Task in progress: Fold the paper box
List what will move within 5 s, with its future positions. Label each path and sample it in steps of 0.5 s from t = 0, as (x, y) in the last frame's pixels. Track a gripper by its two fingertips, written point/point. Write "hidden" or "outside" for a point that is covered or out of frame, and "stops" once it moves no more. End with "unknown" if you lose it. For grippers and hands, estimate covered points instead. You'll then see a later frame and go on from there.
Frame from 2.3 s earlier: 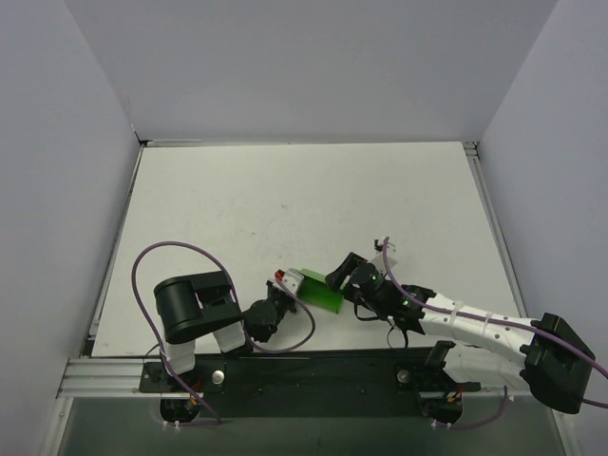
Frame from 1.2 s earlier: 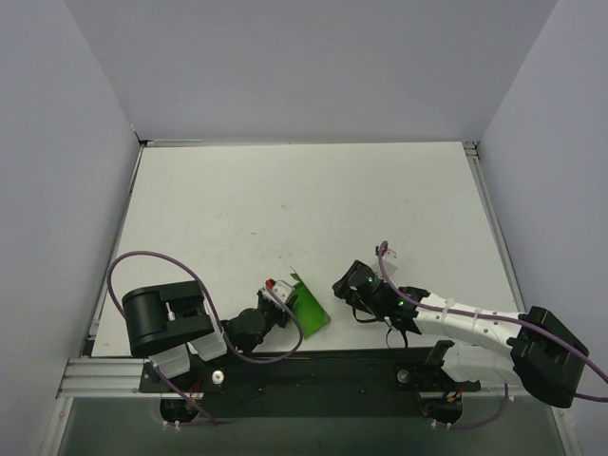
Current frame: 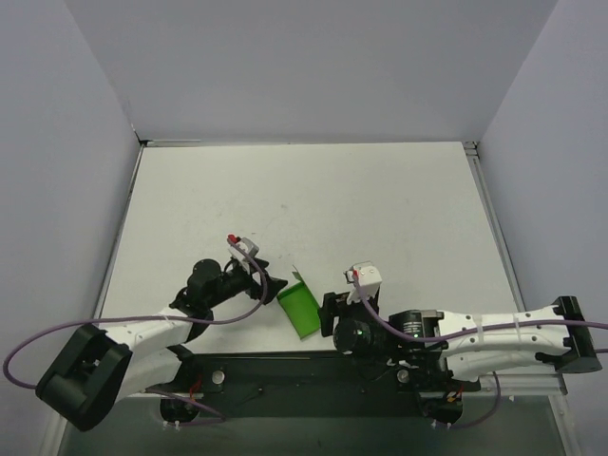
green paper box: (301, 308) (301, 308) (301, 308) (308, 299) (303, 309) (306, 308) (309, 307) (310, 283) (312, 271) stops
robot's left gripper: (268, 263)/(287, 280) (275, 263)/(291, 281) (276, 259)/(292, 277) (278, 261)/(293, 280) (281, 264)/(291, 278) (289, 274)/(290, 276) (295, 278)/(295, 278) (288, 262)/(288, 262) (283, 260)/(283, 260) stops
robot's right gripper: (320, 310)/(347, 303) (315, 307)/(336, 303) (321, 308)/(328, 306) (330, 295)/(334, 293) (326, 303)/(328, 300) (327, 302)/(330, 299) (331, 297)/(334, 294) (318, 279)/(336, 262) (342, 269)/(365, 260) (335, 261)/(349, 255) (331, 254)/(343, 249)

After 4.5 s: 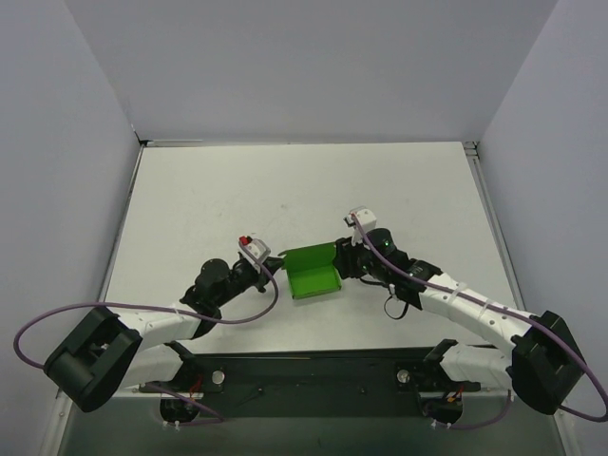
green paper box: (313, 272) (312, 273) (309, 270) (304, 261) (305, 258) (305, 261) (305, 264) (306, 263) (307, 265) (309, 268) (311, 270)
robot's left gripper: (283, 260)/(283, 260) (282, 261)/(282, 261) (282, 260)/(282, 260) (286, 239)/(286, 239) (290, 242)/(290, 242) (290, 248)/(290, 248) (291, 254)/(291, 254) (292, 262)/(292, 262) (289, 266)/(289, 266) stops
robot's right gripper: (335, 261)/(348, 255) (331, 254)/(343, 249) (332, 256)/(334, 255) (330, 250)/(333, 249) (330, 253)/(334, 252) (331, 258)/(335, 257) (331, 262)/(334, 262) (331, 269)/(335, 268) (330, 275)/(333, 274) (324, 283)/(338, 281) (343, 286)/(368, 285)

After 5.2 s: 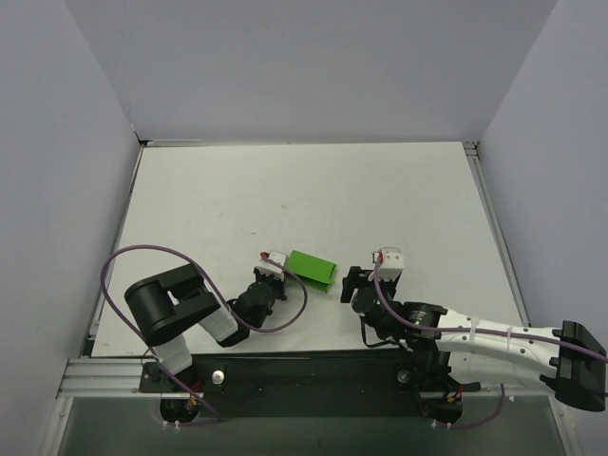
robot's left gripper: (285, 267)/(285, 267) (287, 269)/(287, 269) (287, 269)/(287, 269) (274, 267)/(290, 275) (265, 245)/(286, 253) (277, 258)/(293, 266) (282, 258)/(298, 266) (293, 256)/(307, 264) (301, 255)/(301, 255) (301, 260)/(301, 260) (301, 261)/(301, 261)
robot's right gripper: (345, 278)/(370, 279) (308, 264)/(328, 264) (305, 270)/(319, 271) (307, 266)/(320, 269) (300, 267)/(323, 268) (310, 277)/(334, 268) (313, 280)/(335, 268) (312, 278)/(334, 265) (312, 278)/(336, 265) (309, 289)/(332, 269) (307, 291)/(329, 271)

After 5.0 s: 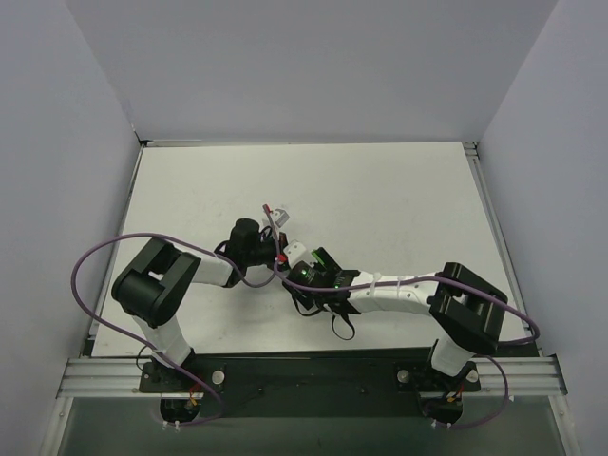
green paper box: (321, 274) (323, 273) (323, 273) (323, 274) (321, 282) (322, 285) (323, 285) (322, 291) (320, 297) (319, 304) (317, 312)
robot's left gripper: (301, 261)/(301, 261) (301, 261)/(301, 261) (301, 261)/(301, 261) (289, 255)/(306, 259) (257, 232)/(277, 236) (263, 261)/(282, 271) (270, 275)/(288, 288) (286, 274)/(304, 292) (294, 274)/(308, 296) (298, 282)/(307, 306) (301, 299)/(303, 309)
robot's right gripper: (307, 291)/(329, 271) (308, 298)/(328, 277) (313, 290)/(325, 278) (314, 288)/(322, 278) (321, 282)/(327, 277) (322, 284)/(325, 281) (321, 284)/(324, 282) (322, 284)/(325, 282) (322, 294)/(324, 292) (317, 300)/(319, 298) (319, 303)/(321, 302)

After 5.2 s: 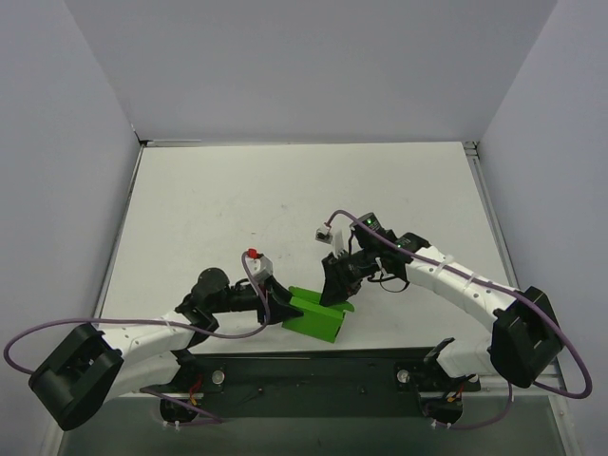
green paper box: (316, 314) (316, 318) (316, 321) (316, 319) (323, 320) (329, 326) (332, 327) (334, 326) (338, 322) (341, 320) (337, 311)
robot's left gripper: (302, 302)/(303, 311) (301, 306)/(302, 316) (302, 309)/(303, 318) (301, 306)/(302, 315) (294, 291)/(301, 315) (296, 271)/(306, 295) (301, 291)/(306, 313) (312, 299)/(314, 311) (314, 299)/(316, 305) (314, 300)/(315, 304) (314, 294)/(314, 294)
robot's right gripper: (319, 304)/(323, 300) (315, 306)/(325, 294) (307, 306)/(316, 292) (310, 324)/(317, 309) (317, 324)/(320, 316) (326, 331)/(329, 322) (329, 332)/(332, 322) (330, 331)/(333, 321) (333, 327)/(337, 317) (335, 325)/(339, 315) (335, 316)/(341, 306)

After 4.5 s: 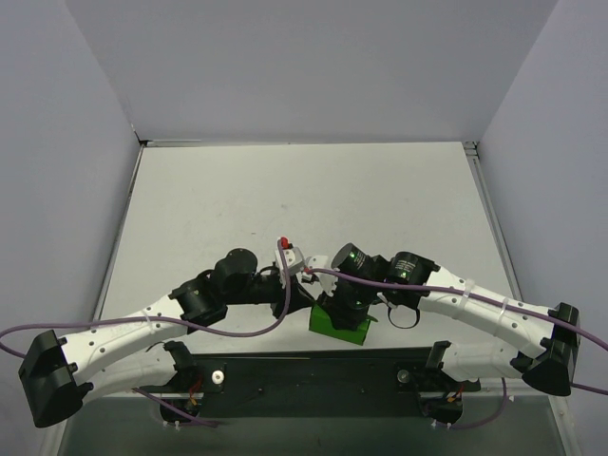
green paper box: (341, 320) (337, 311) (334, 304) (334, 305) (330, 308) (323, 311) stops
robot's left gripper: (314, 301)/(314, 302) (314, 290)/(314, 290) (310, 283)/(310, 283) (308, 285)/(308, 285) (303, 291)/(303, 291) (296, 293)/(296, 293) (294, 292)/(295, 292) (279, 289)/(294, 299) (283, 281)/(295, 292) (291, 278)/(302, 290) (297, 280)/(301, 284)
robot's right gripper: (335, 325)/(339, 315) (334, 313)/(340, 303) (329, 305)/(336, 296) (327, 307)/(334, 298) (322, 311)/(328, 302) (314, 314)/(320, 305) stops

